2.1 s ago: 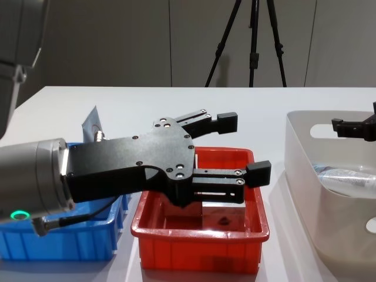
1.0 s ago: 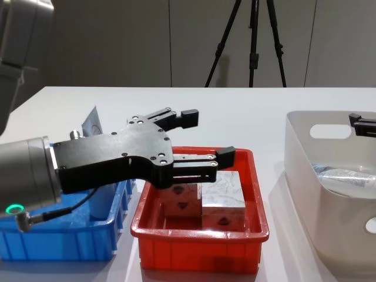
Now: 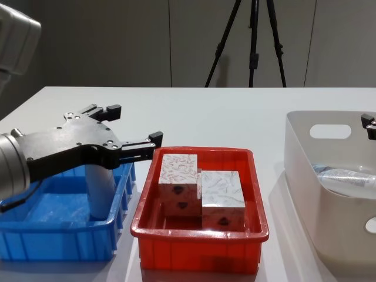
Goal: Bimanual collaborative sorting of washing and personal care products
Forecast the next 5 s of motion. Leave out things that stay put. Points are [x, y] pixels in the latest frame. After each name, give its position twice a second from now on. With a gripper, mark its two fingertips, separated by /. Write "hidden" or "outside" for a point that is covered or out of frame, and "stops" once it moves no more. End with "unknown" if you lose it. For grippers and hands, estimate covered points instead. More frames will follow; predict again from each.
left gripper: [118, 112]/[160, 139] [75, 107]/[121, 132] [43, 102]/[93, 126] [32, 101]/[84, 124] stops
right gripper: [365, 120]/[375, 99] [365, 120]/[375, 99] [365, 120]/[375, 99] [365, 120]/[375, 99] [361, 123]/[375, 101] [355, 129]/[375, 104] [349, 134]/[375, 107] [333, 139]/[365, 112] [309, 145]/[346, 116] [289, 151]/[328, 124] [271, 155]/[312, 132]

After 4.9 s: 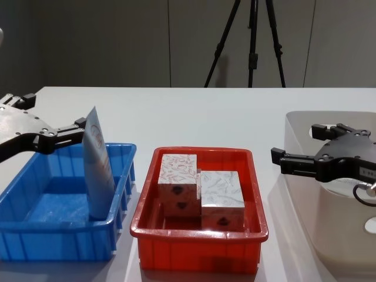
right gripper: [275, 156]/[315, 132] [259, 153]/[301, 133] [249, 153]/[292, 137] [238, 158]/[283, 145] [229, 163]/[274, 152] [223, 166]/[268, 155] [216, 169]/[261, 158] [210, 174]/[255, 163] [206, 179]/[251, 168] [204, 183]/[248, 173] [200, 186]/[245, 177]

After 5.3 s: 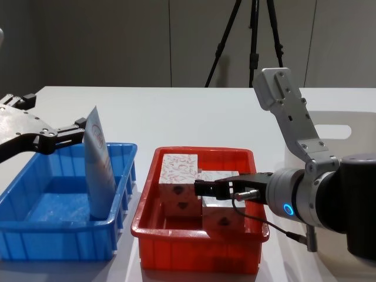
white box with gray leaf pattern: [223, 200] [222, 200] [221, 200] [219, 200] [220, 200] [219, 200] [217, 201] [217, 201] [218, 202] [221, 199] [219, 187]
right gripper: [197, 187]/[243, 179] [196, 189]/[240, 180] [194, 191]/[231, 181] [192, 191]/[222, 179] [193, 190]/[222, 179] [194, 190]/[221, 179] [193, 190]/[220, 179] [192, 191]/[219, 179] [194, 193]/[221, 181] [197, 191]/[223, 178] [196, 179]/[222, 168]

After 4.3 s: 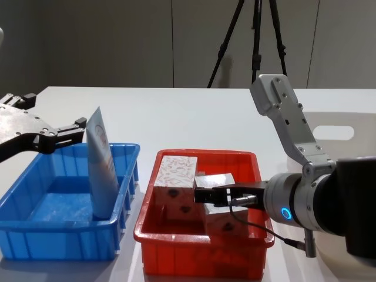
white box with gray leaf pattern: [222, 204] [220, 192] [218, 179] [216, 166] [223, 147] [241, 130] [274, 117] [311, 112] [338, 115] [355, 118] [349, 118]
right gripper: [197, 195]/[224, 183] [196, 184]/[223, 172] [195, 173]/[221, 162] [194, 162]/[220, 151] [201, 143]/[228, 132] [218, 126]/[245, 115] [250, 113]/[278, 103] [288, 108]/[317, 98] [314, 110]/[344, 100] [331, 112]/[362, 103] [325, 112]/[356, 104]

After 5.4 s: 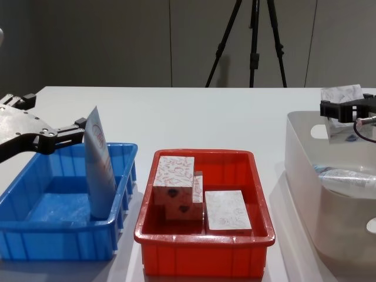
white box with gray leaf pattern: [347, 114] [342, 120] [340, 130] [338, 138] [337, 144] [339, 149] [339, 155] [326, 167] [317, 174] stops
right gripper: [323, 109]/[354, 100] [320, 114]/[350, 107] [318, 125]/[348, 119] [316, 131]/[347, 126] [314, 136]/[345, 132] [315, 140]/[346, 137] [316, 144]/[347, 141] [314, 145]/[353, 142] [313, 143]/[358, 139] [317, 132]/[362, 126] [317, 115]/[365, 105]

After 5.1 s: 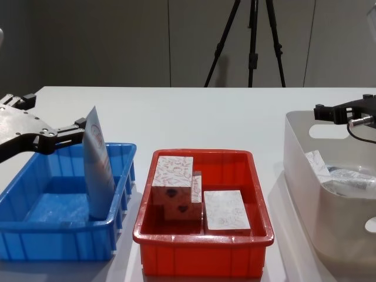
right gripper: [317, 112]/[365, 100] [314, 108]/[363, 93] [317, 106]/[366, 89] [328, 104]/[373, 86] [342, 105]/[375, 86] [354, 111]/[375, 91] [364, 120]/[375, 99] stops

